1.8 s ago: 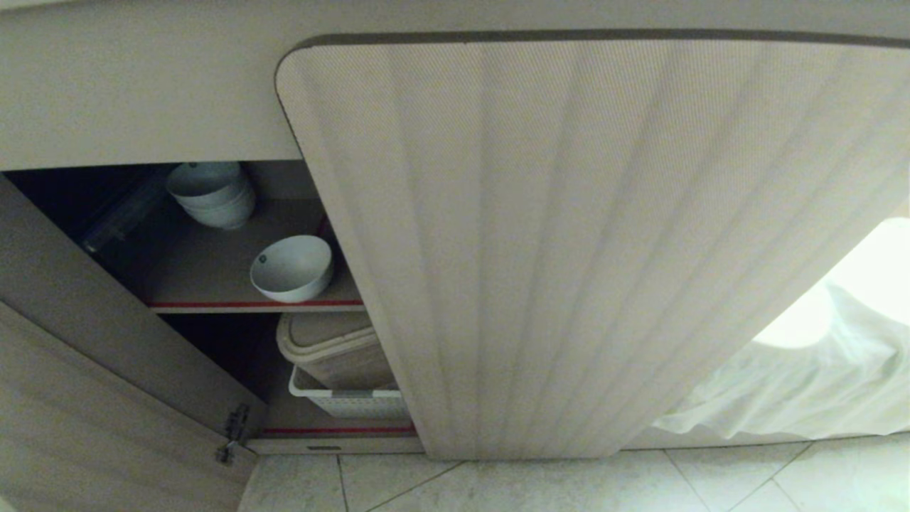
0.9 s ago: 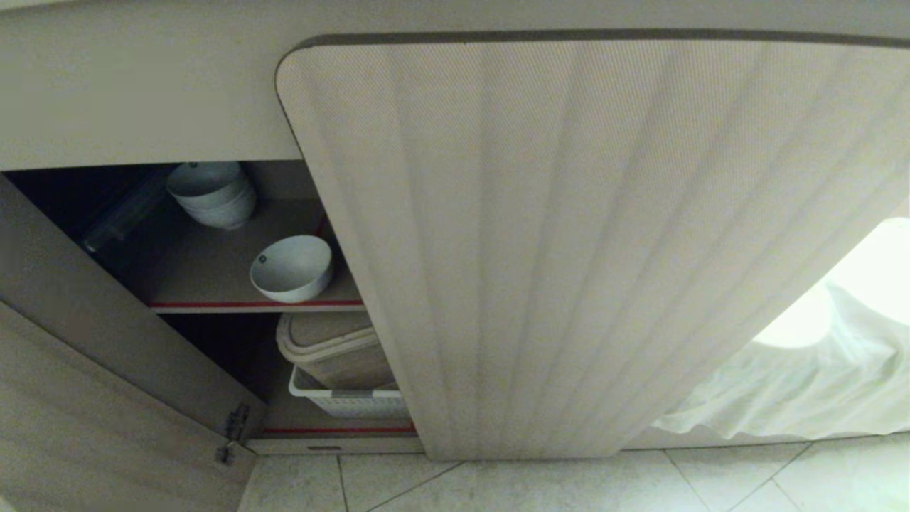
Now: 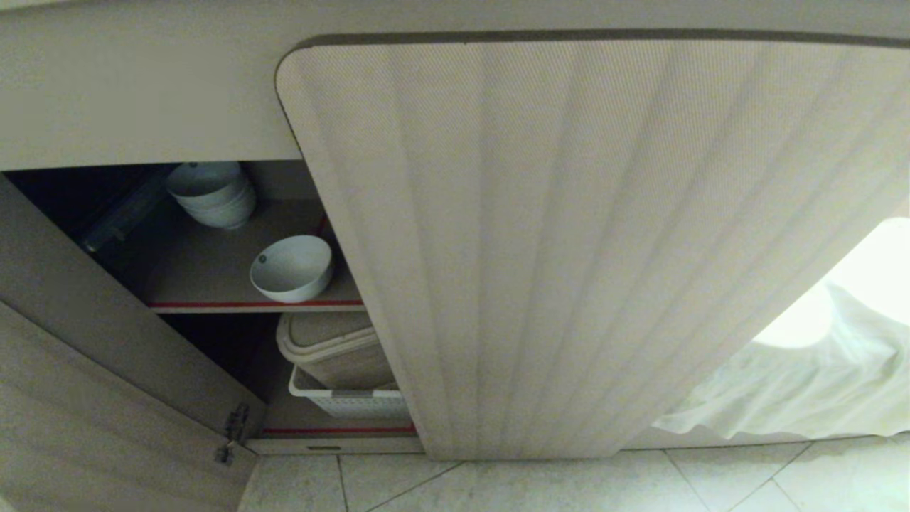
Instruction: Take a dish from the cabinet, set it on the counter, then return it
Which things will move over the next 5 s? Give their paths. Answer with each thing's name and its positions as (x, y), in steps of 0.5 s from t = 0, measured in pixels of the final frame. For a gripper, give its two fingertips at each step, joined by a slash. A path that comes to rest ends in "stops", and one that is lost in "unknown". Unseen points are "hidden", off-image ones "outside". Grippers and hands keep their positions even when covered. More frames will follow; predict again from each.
ribbed beige cabinet door: (94, 435) (94, 435) (94, 435) (100, 401) (105, 354) (114, 301) (120, 278) stops

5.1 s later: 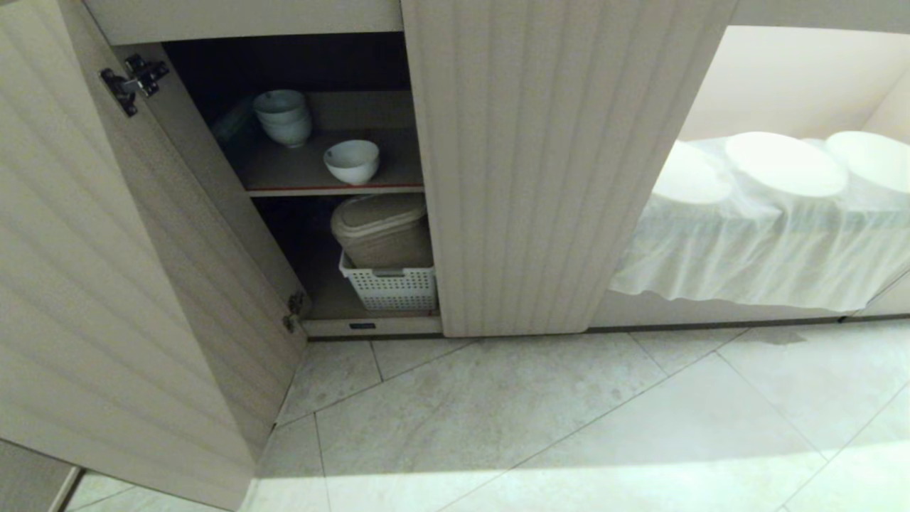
ribbed beige cabinet door: (125, 277) (143, 266) (161, 254) (175, 245) stops

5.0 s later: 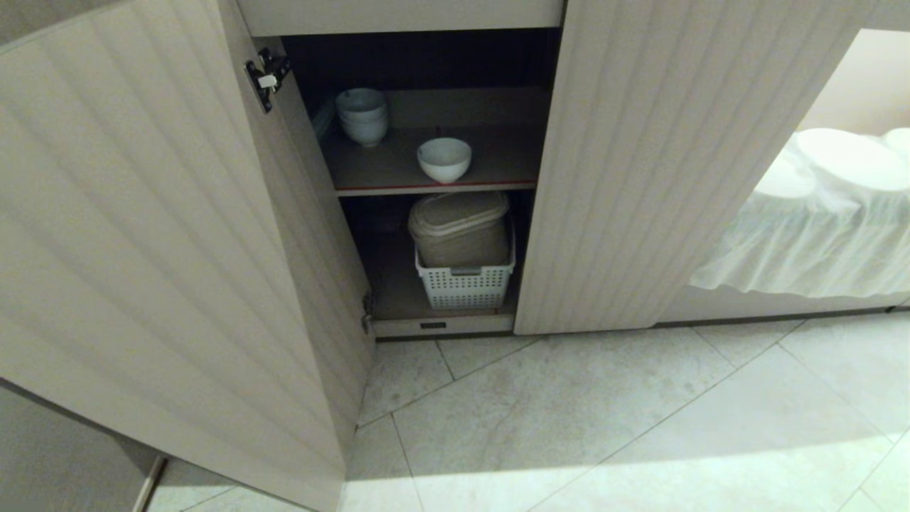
robot's left gripper: outside outside outside outside outside outside outside outside outside outside (11, 307)/(13, 306)

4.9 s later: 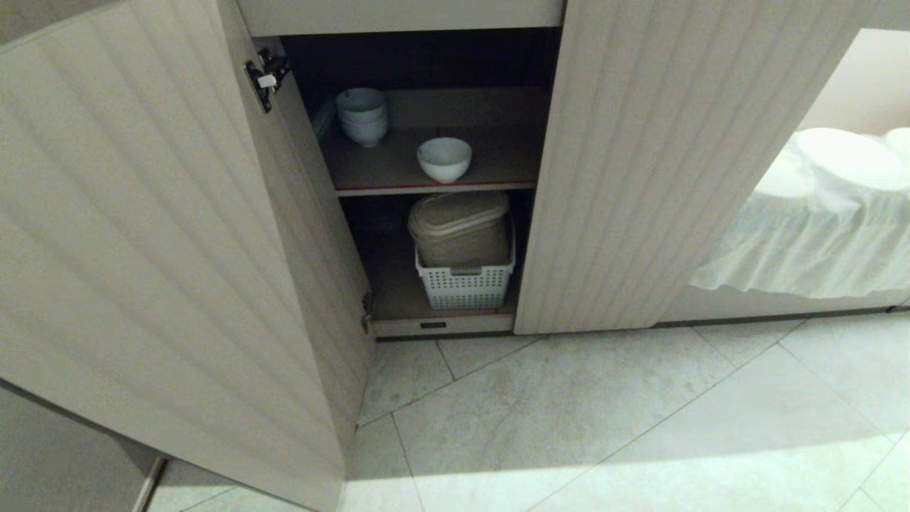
ribbed beige cabinet door: (175, 245) (177, 241) (180, 238) (185, 234) (193, 228) (201, 224) (229, 216) (277, 211) (331, 196) (389, 181) (407, 167)
robot's left gripper: (4, 308)/(6, 306) (42, 303)/(43, 301) (79, 298)/(80, 297) (103, 258)/(105, 257) (151, 245)/(152, 244) (181, 230)/(181, 229) (218, 225)/(219, 223) (260, 210)/(262, 208) (296, 179)/(297, 177) (356, 165)/(357, 164) (399, 151)/(401, 150)

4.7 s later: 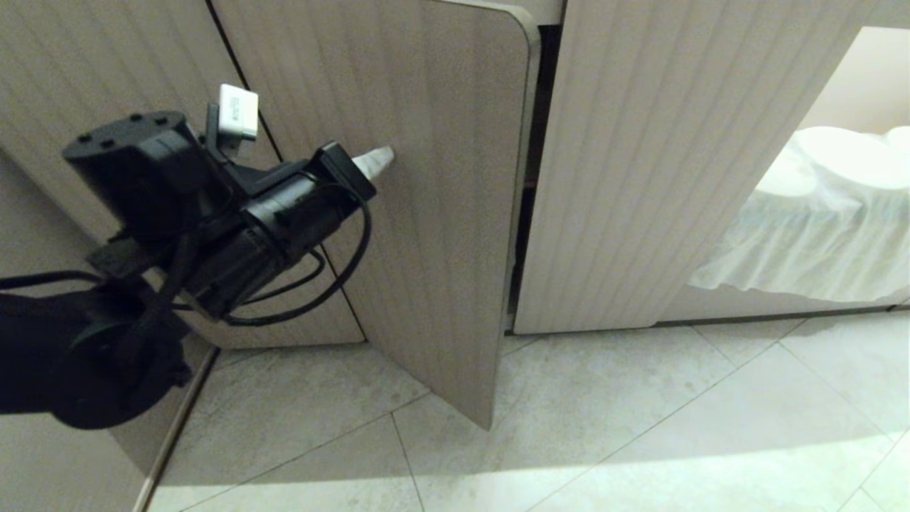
ribbed beige cabinet door: (405, 171) (409, 165) (412, 158) (411, 150) stops
robot's left gripper: (379, 151)/(380, 149) (402, 158)/(404, 157) (404, 150)/(405, 149) (367, 140)/(368, 140) (317, 139)/(319, 139) (216, 159)/(219, 159) (96, 205)/(99, 205) (16, 365)/(20, 365) (18, 492)/(21, 493) outside outside

